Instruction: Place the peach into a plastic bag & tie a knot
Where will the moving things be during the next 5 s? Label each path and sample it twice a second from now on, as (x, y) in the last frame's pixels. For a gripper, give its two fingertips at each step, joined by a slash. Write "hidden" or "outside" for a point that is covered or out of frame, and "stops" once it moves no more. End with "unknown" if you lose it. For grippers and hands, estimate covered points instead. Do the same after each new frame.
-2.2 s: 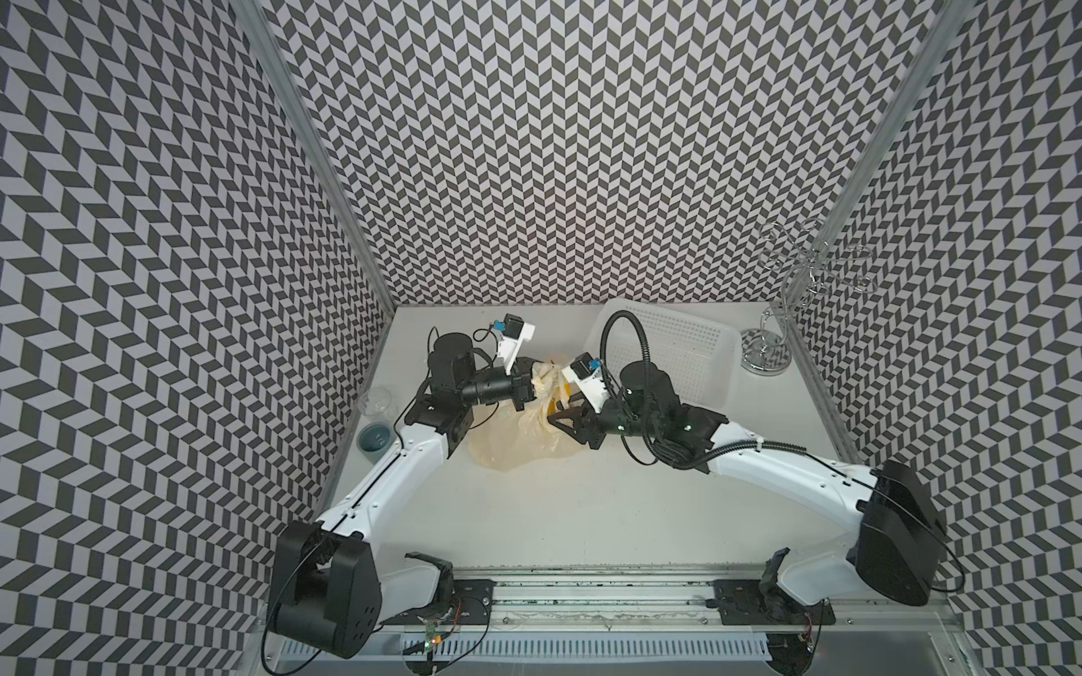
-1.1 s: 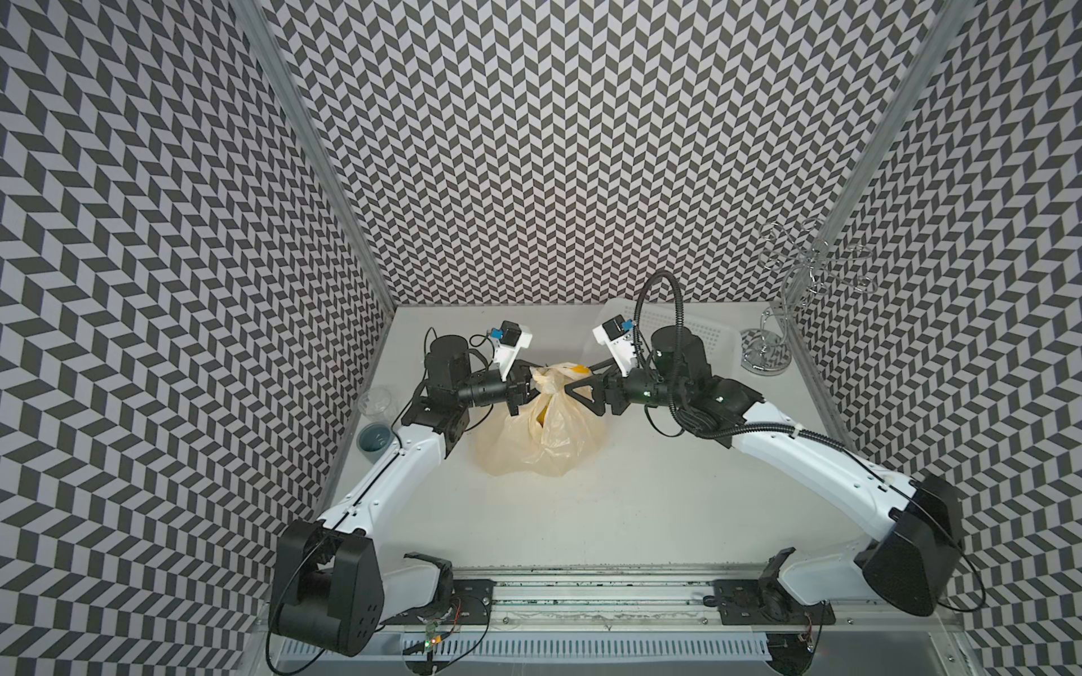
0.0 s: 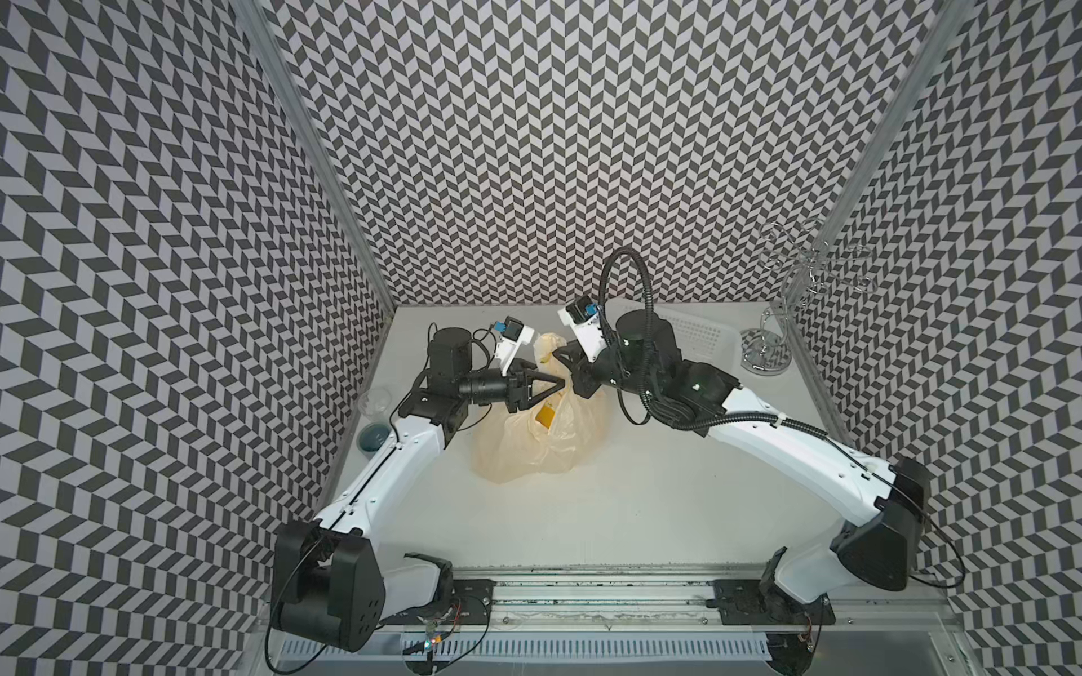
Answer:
translucent beige plastic bag: (539, 419) (540, 424) (541, 424) (541, 422) (540, 421) (538, 421) (521, 419) (522, 422) (515, 421) (513, 418) (530, 427)
robot's left gripper: (559, 376)/(564, 383) (565, 378)/(569, 384) (563, 376)/(565, 378) (558, 373)/(560, 375) (555, 363)/(556, 363) (558, 372)/(558, 372) (560, 368)/(565, 369) (544, 370)/(557, 373) (539, 368)/(551, 371) (547, 371)/(547, 372) (558, 381)/(558, 381)
robot's right gripper: (552, 353)/(553, 351) (540, 365)/(543, 362) (589, 362)/(610, 348) (583, 356)/(585, 354) (548, 399)/(549, 398) (562, 393)/(563, 393) (544, 393)/(544, 393) (546, 393)/(547, 393) (538, 401)/(539, 400) (533, 408)/(538, 404) (579, 386)/(591, 373)

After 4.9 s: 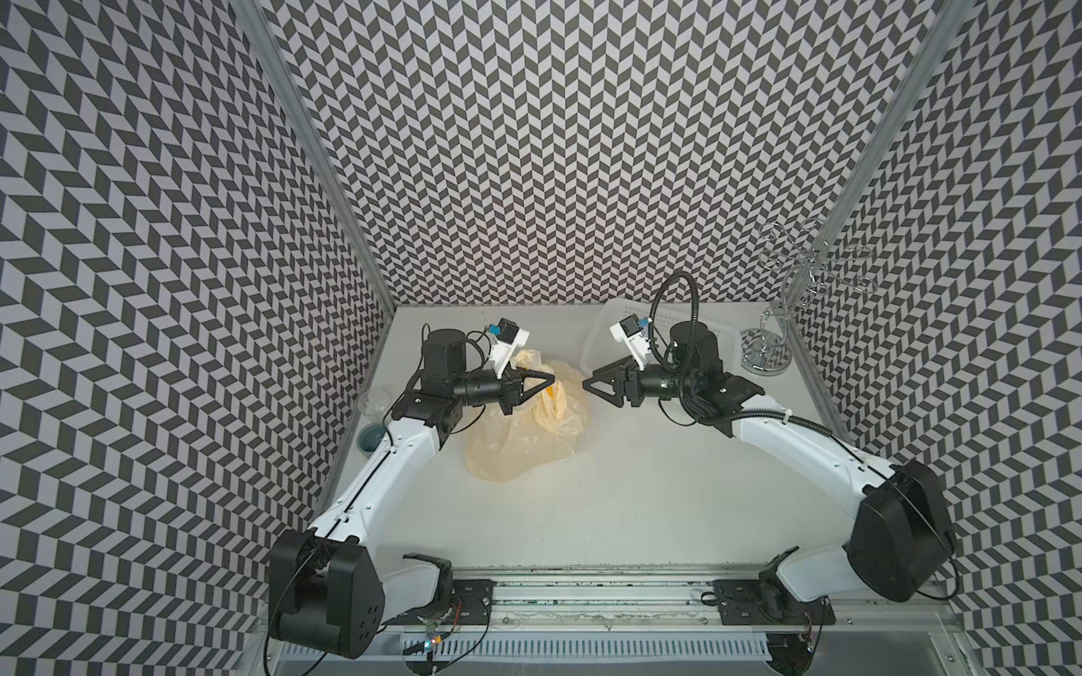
robot's right gripper: (582, 385)/(592, 376) (560, 407)/(574, 385) (577, 396)/(589, 381) (557, 402)/(569, 384) (563, 402)/(574, 389) (566, 398)/(574, 387) (550, 407)/(559, 391) (555, 404)/(567, 390) (556, 399)/(571, 389) (544, 396)/(563, 386) (537, 406)/(555, 391)

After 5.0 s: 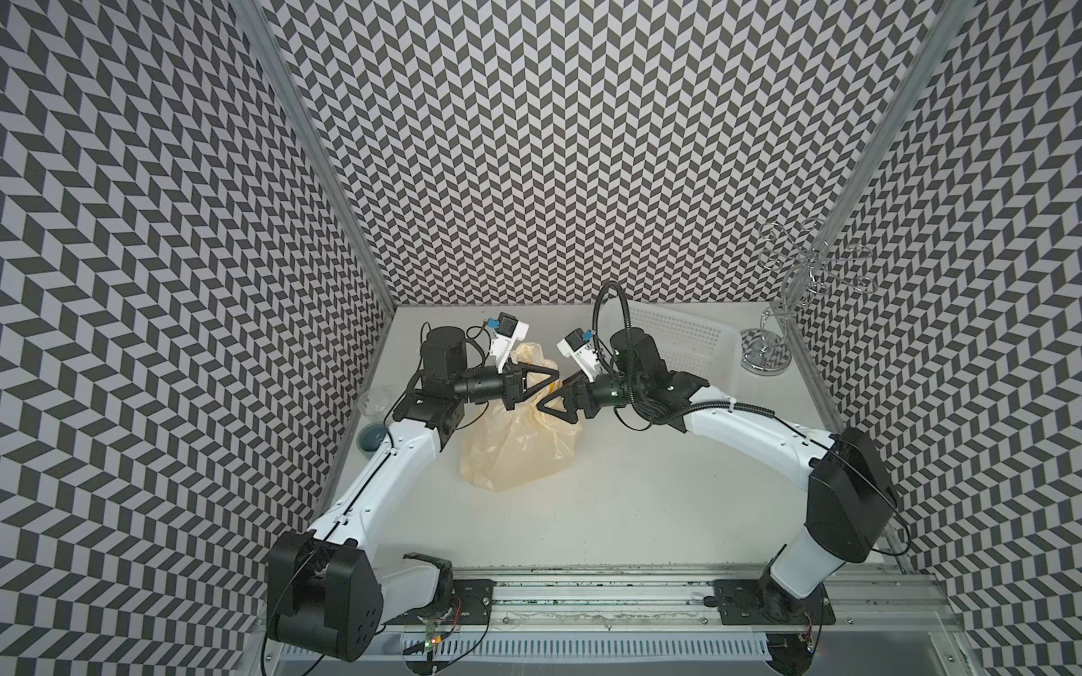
translucent beige plastic bag: (522, 429) (512, 414) (514, 415) (529, 423) (547, 424) (561, 424) (569, 426) (568, 428) (567, 434) (565, 443) (555, 444)
robot's left gripper: (559, 374)/(559, 374) (559, 372)/(559, 372) (558, 381)/(563, 385) (522, 370)/(542, 387) (570, 436)/(583, 451) (565, 435)/(576, 456) (562, 378)/(569, 384) (573, 414)/(578, 418) (573, 411)/(578, 414) (572, 405)/(583, 415) (548, 401)/(559, 411)
robot's right gripper: (537, 406)/(554, 391) (534, 389)/(549, 376) (547, 365)/(548, 365) (558, 372)/(558, 371) (559, 374)/(559, 373) (578, 395)/(579, 394) (585, 399)/(586, 398) (588, 397)/(588, 395) (583, 404)/(583, 399) (573, 401)/(573, 393) (572, 401)/(572, 394)

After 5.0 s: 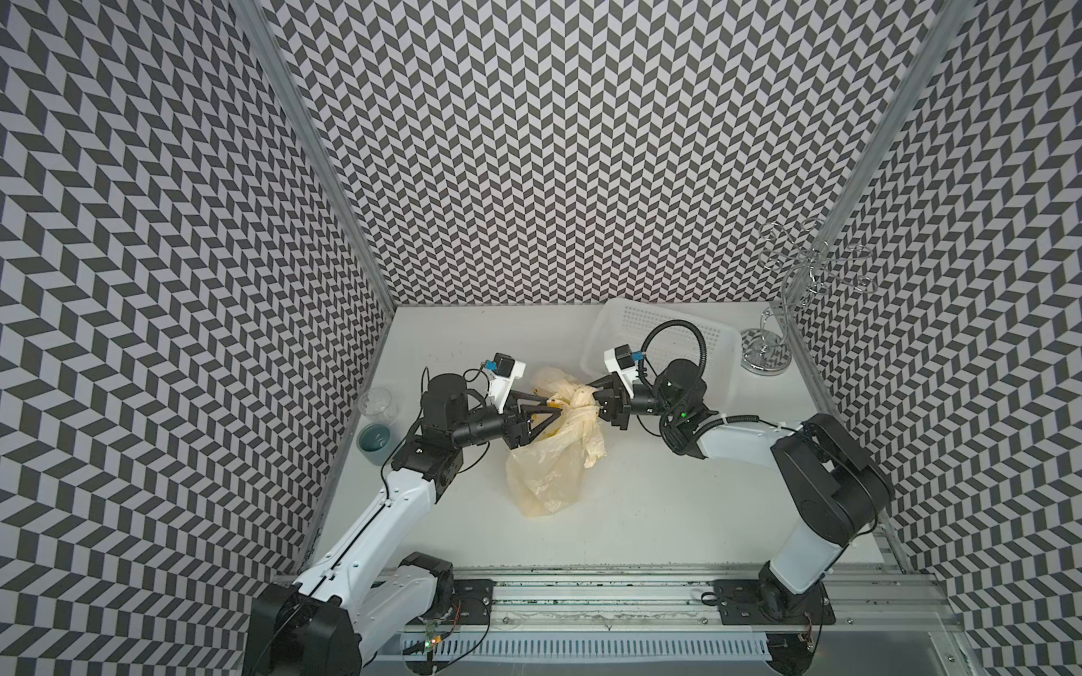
translucent beige plastic bag: (555, 444) (559, 449) (560, 454) (561, 459) (561, 464) (559, 443) (556, 421) (556, 424) (556, 426) (559, 429) (565, 433)
robot's left gripper: (548, 401)/(559, 411) (559, 399)/(563, 403) (568, 411)/(574, 418) (568, 406)/(574, 413) (572, 415)/(573, 418) (556, 391)/(556, 392) (549, 374)/(549, 374) (552, 377)/(553, 377) (553, 377)/(553, 378) (552, 375)/(552, 375) (542, 388)/(543, 388)
robot's right gripper: (572, 401)/(572, 394) (571, 400)/(571, 395) (566, 406)/(566, 400) (563, 412)/(562, 403) (571, 418)/(567, 398) (589, 398)/(593, 377) (614, 379)/(628, 368) (591, 388)/(609, 382) (585, 388)/(599, 386) (614, 374)/(615, 374) (626, 375)/(627, 375)

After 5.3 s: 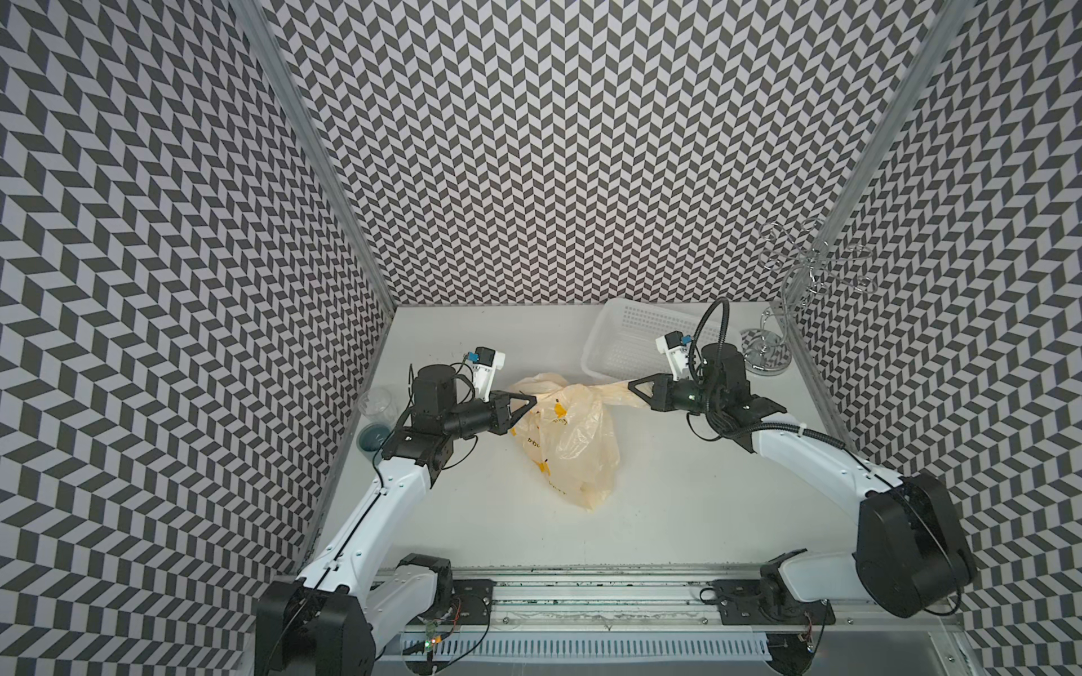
robot's left gripper: (532, 398)/(532, 398) (520, 415)/(521, 415) (518, 416)/(518, 416) (505, 398)/(515, 395) (554, 392)/(563, 393) (551, 395)/(559, 395) (558, 394)/(558, 394) (511, 402)/(511, 402) (484, 387)/(510, 380) (417, 375)/(460, 364) (432, 401)/(473, 396)
robot's right gripper: (633, 384)/(634, 384) (637, 399)/(638, 399) (636, 404)/(637, 404) (652, 400)/(653, 400) (649, 401)/(650, 401) (648, 401)/(650, 401) (648, 401)/(649, 401) (652, 394)/(653, 394) (667, 377)/(696, 382) (713, 381)/(757, 391) (726, 381)/(770, 390)

